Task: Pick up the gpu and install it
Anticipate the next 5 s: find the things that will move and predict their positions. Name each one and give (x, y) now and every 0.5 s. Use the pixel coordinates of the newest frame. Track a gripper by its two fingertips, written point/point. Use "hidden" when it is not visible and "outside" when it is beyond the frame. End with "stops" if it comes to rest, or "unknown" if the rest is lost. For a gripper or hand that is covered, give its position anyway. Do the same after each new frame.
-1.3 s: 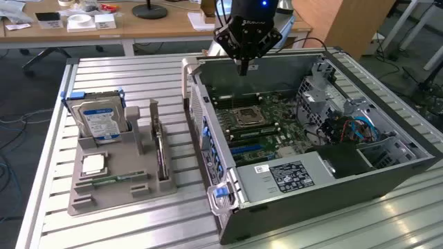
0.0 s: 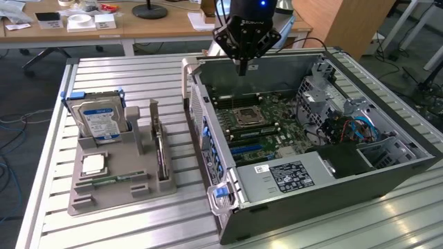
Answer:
gripper: (240, 73)/(239, 73) (239, 73)/(239, 73) (239, 73)/(238, 73) (238, 73)/(237, 73) (236, 73)/(236, 73) (234, 73)/(234, 73) (232, 74)/(232, 74) (230, 74)/(229, 74) (227, 74)/(227, 74) (224, 74)/(224, 74) (222, 74)/(222, 74)

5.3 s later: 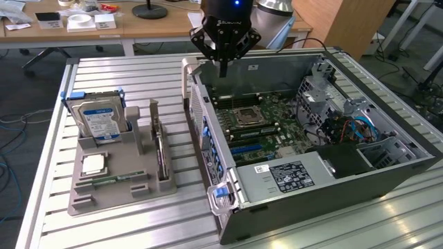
gripper: (221, 75)/(220, 75) (218, 75)/(218, 75) (216, 75)/(216, 75) (214, 75)/(214, 75) (212, 75)/(211, 75) (209, 76)/(209, 76) (207, 76)/(206, 76) (204, 76)/(204, 76) (202, 76)/(202, 76) (200, 76)/(200, 76) (198, 77)/(197, 77)

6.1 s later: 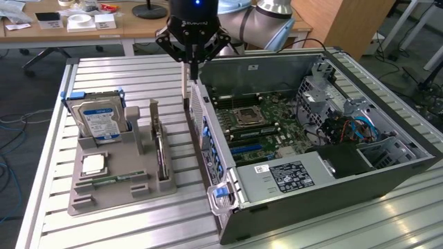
gripper: (193, 77)/(192, 77) (191, 77)/(190, 77) (189, 77)/(188, 77) (186, 78)/(186, 78) (184, 78)/(184, 78) (182, 78)/(182, 78) (180, 78)/(179, 78) (177, 78)/(177, 78) (175, 79)/(175, 79) (173, 79)/(172, 79) (170, 79)/(170, 79)

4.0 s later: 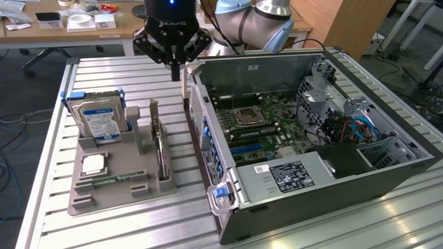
gripper: (175, 79)/(175, 79) (173, 79)/(172, 79) (170, 79)/(170, 79) (168, 79)/(168, 79) (166, 79)/(165, 79) (163, 80)/(163, 80) (161, 80)/(161, 80) (159, 80)/(159, 80) (157, 80)/(157, 80) (154, 80)/(154, 80) (152, 81)/(152, 81)

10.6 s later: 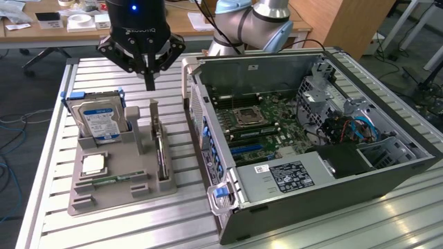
gripper: (151, 88)/(150, 88) (151, 90)/(151, 90) (151, 92)/(151, 92) (151, 92)/(151, 92) (151, 92)/(151, 92) (151, 93)/(151, 93) (151, 95)/(151, 95) (151, 97)/(151, 97) stops

